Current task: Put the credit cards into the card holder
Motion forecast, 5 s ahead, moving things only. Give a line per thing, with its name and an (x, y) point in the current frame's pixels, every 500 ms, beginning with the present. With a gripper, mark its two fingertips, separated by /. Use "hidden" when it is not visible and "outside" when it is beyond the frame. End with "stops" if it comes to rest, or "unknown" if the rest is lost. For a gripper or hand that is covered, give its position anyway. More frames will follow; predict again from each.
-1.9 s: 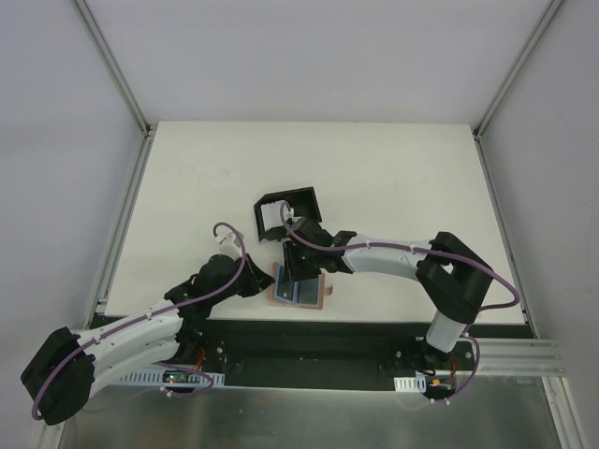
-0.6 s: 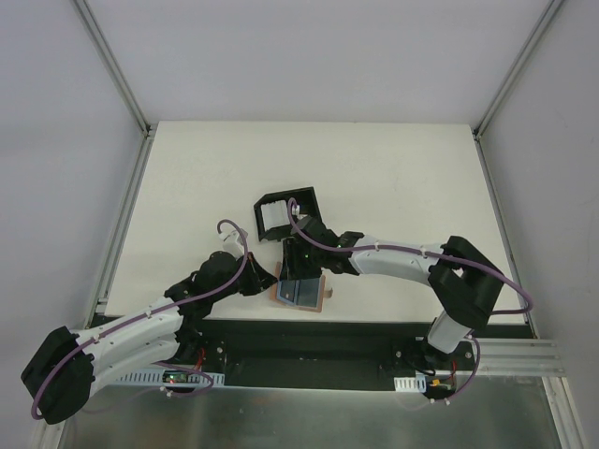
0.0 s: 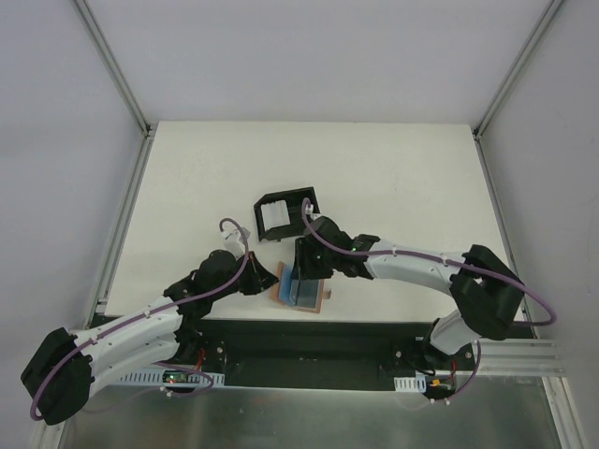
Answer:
tan card holder with blue sleeves: (299, 287) (298, 287) (295, 291) (291, 289) (289, 283) (286, 276) (287, 275) (290, 276) stops
robot's left gripper: (278, 278)/(278, 278) (280, 275)/(280, 275) (270, 284)/(270, 284) (264, 288)/(264, 288) (262, 285)/(262, 285) (257, 277)/(257, 277) (259, 277)/(259, 277) (263, 277)/(263, 277) stops
robot's right gripper: (293, 276)/(304, 275) (309, 285)/(317, 285) (302, 282)/(311, 281) (288, 282)/(296, 281) (288, 217)/(300, 216) (291, 211)/(304, 211) (303, 218)/(316, 218) (300, 213)/(315, 213) (287, 210)/(304, 210) (283, 212)/(298, 214) (285, 212)/(296, 213)

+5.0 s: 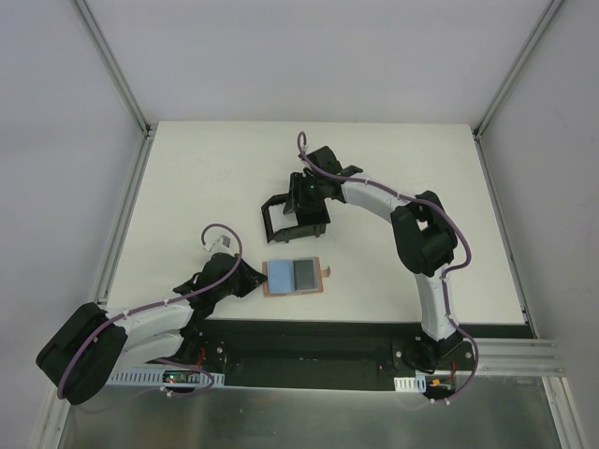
black credit card with chip: hidden hidden (298, 210) (301, 204) (307, 225) (304, 247) (300, 269) (298, 278) (297, 280) (295, 280) (291, 281)
robot's right gripper: (285, 212)/(296, 213) (288, 210)/(293, 211) (295, 207)/(295, 207) (303, 192)/(303, 192) (309, 225)/(309, 225) (303, 263)/(303, 263) (303, 268)/(303, 268) (302, 273)/(302, 273) (300, 274)/(300, 274) (294, 272)/(300, 275) (290, 279)/(298, 281)

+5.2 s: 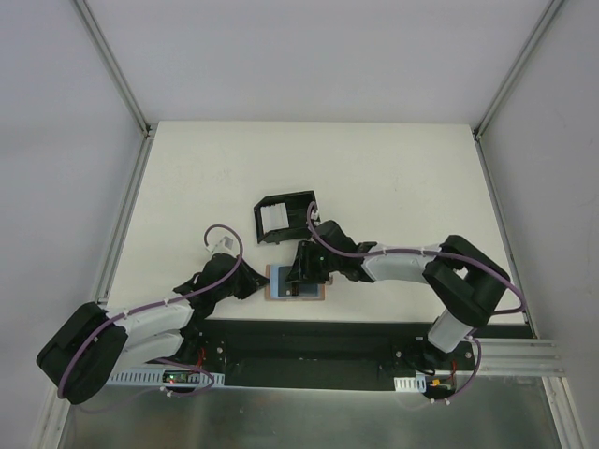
robot's right gripper: (287, 280)/(296, 282) (282, 283)/(293, 284) (280, 285)/(291, 286) (279, 285)/(289, 286) (283, 280)/(296, 279) (283, 279)/(296, 277) (267, 282)/(280, 279) (266, 282)/(279, 279) (267, 283)/(279, 279) (270, 282)/(277, 279) (279, 282)/(284, 280)

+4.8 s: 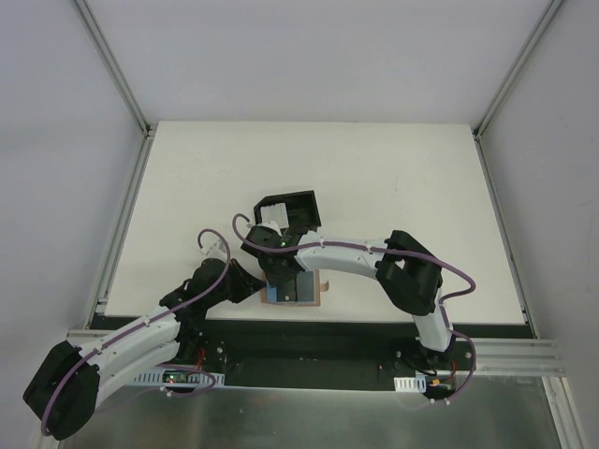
black credit card with chip: (285, 286) (285, 286) (280, 285) (280, 285) (283, 285) (289, 286) (294, 286) (302, 288) (301, 286) (298, 279) (299, 276)
robot's right gripper: (277, 282)/(282, 280) (282, 282)/(287, 280) (276, 280)/(287, 275) (270, 282)/(283, 276) (273, 283)/(284, 278) (281, 281)/(291, 277) (292, 279)/(302, 275) (306, 284)/(315, 280) (297, 249)/(309, 246) (281, 220)/(297, 218) (280, 212)/(297, 211)

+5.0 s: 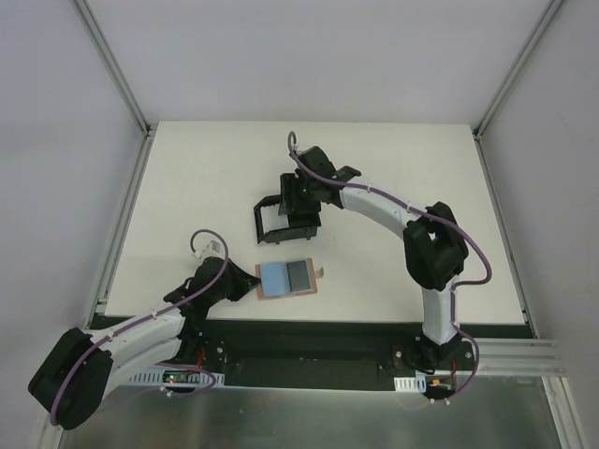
black credit card: hidden hidden hidden hidden (289, 212) (292, 214) (298, 217) (297, 256) (294, 269) (292, 276) (291, 278)
robot's right gripper: (281, 213)/(297, 212) (276, 216)/(293, 216) (274, 214)/(286, 215) (278, 214)/(285, 215) (283, 213)/(284, 213) (293, 210)/(293, 210) (298, 194)/(298, 194) (300, 257)/(300, 257) (296, 267)/(296, 267) (296, 272)/(296, 272) (295, 276)/(295, 276)

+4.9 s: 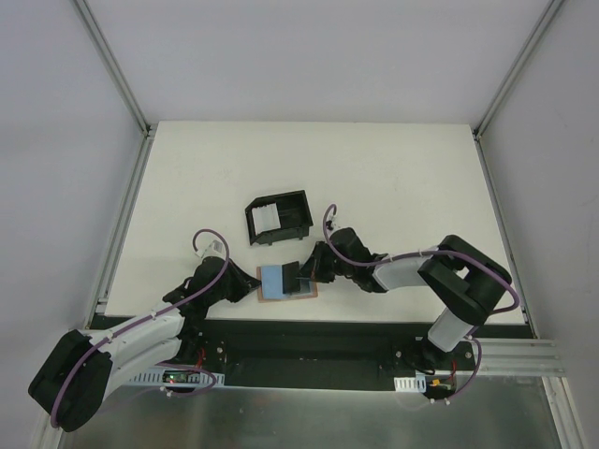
black credit card: (291, 278) (289, 281) (282, 281) (280, 281) (278, 282) stops
robot's right gripper: (295, 275)/(295, 275) (294, 279)/(294, 279) (286, 278)/(286, 278) (285, 277)/(291, 278) (280, 280)/(287, 281) (278, 282)/(285, 282) (280, 281)/(287, 282) (276, 283)/(283, 283) (279, 279)/(287, 278) (278, 283)/(286, 282) (282, 283)/(284, 283)

